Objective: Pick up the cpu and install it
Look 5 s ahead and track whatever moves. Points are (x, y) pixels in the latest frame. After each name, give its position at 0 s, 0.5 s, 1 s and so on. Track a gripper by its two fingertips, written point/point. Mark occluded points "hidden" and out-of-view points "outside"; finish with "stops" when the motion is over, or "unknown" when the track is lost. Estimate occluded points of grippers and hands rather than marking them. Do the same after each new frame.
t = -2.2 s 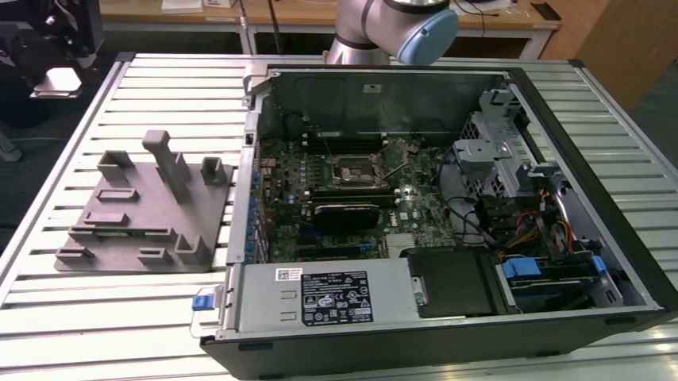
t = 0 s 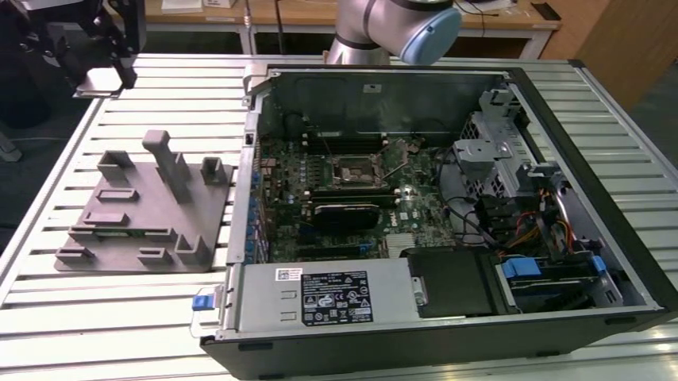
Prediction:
silver square CPU: (100, 83) (109, 83) (118, 83) (127, 83) (135, 83) (142, 83) (150, 83) (162, 83) (174, 83) (187, 83) (199, 83)
gripper: (134, 92)/(91, 91) (143, 92)/(100, 91) (151, 92)/(109, 91) (159, 92)/(117, 91) (166, 92)/(124, 91) (173, 92)/(132, 91) (181, 92)/(140, 91) (192, 92)/(151, 91) (204, 92)/(163, 91) (216, 92)/(176, 91) (227, 92)/(187, 91)

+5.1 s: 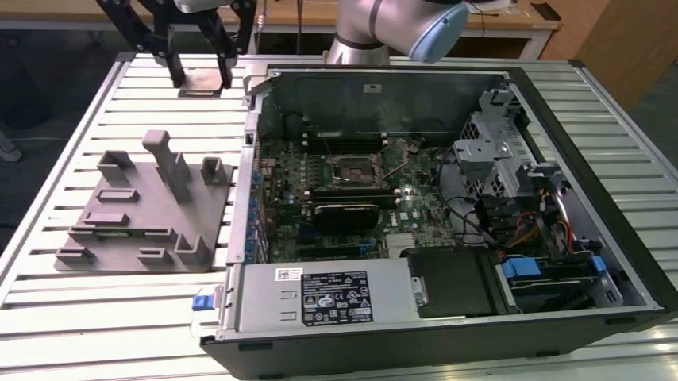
silver square CPU: (201, 83) (212, 83) (222, 83) (234, 83) (245, 83) (257, 83) (266, 83) (277, 83) (286, 83) (298, 83) (310, 83)
gripper: (229, 92)/(189, 91) (239, 92)/(199, 91) (249, 92)/(209, 91) (260, 93)/(220, 91) (271, 93)/(231, 92) (281, 93)/(242, 92) (290, 93)/(251, 92) (299, 93)/(261, 92) (309, 93)/(270, 92) (320, 93)/(281, 92) (332, 93)/(294, 92)

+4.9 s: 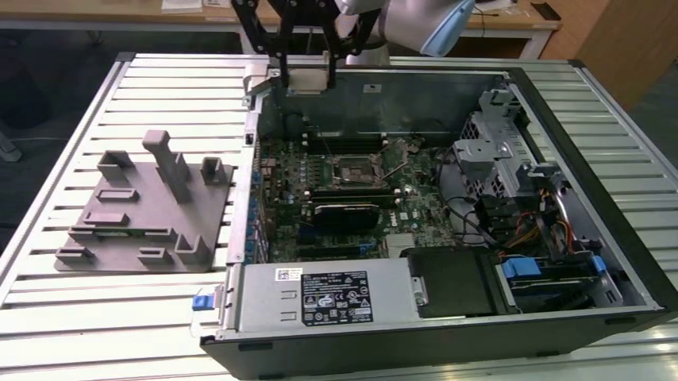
silver square CPU: (307, 83) (319, 83) (331, 83) (343, 83) (355, 83) (356, 88) (356, 96) (356, 102) (356, 108) (355, 113) (355, 117)
gripper: (329, 93)/(291, 92) (343, 93)/(305, 92) (359, 93)/(321, 92) (373, 93)/(335, 92) (373, 95)/(336, 94) (374, 99)/(337, 99) (374, 105)/(338, 105) (373, 111)/(338, 111) (373, 116)/(338, 116) (372, 121)/(338, 121) (371, 126)/(337, 126)

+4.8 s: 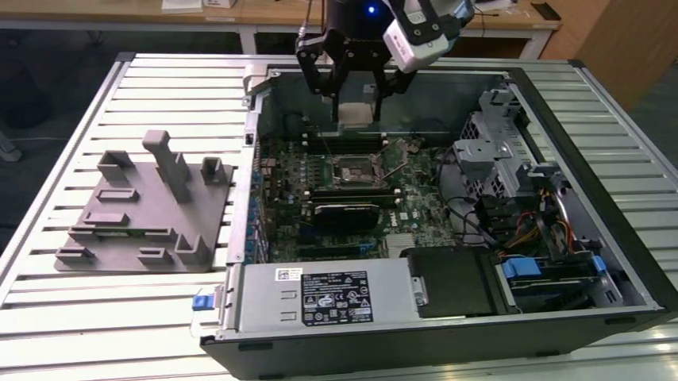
silver square CPU: (355, 115) (354, 120) (353, 124) (353, 127) (352, 129) (351, 130) (350, 132) (349, 133) (350, 136) (351, 140) (353, 144)
gripper: (372, 124)/(338, 125) (371, 128)/(337, 128) (369, 131)/(337, 132) (368, 134)/(336, 134) (367, 135)/(335, 135) (365, 136)/(335, 136) (364, 137)/(334, 137) (362, 139)/(333, 139) (362, 142)/(333, 142) (363, 146)/(335, 146) (367, 150)/(339, 150)

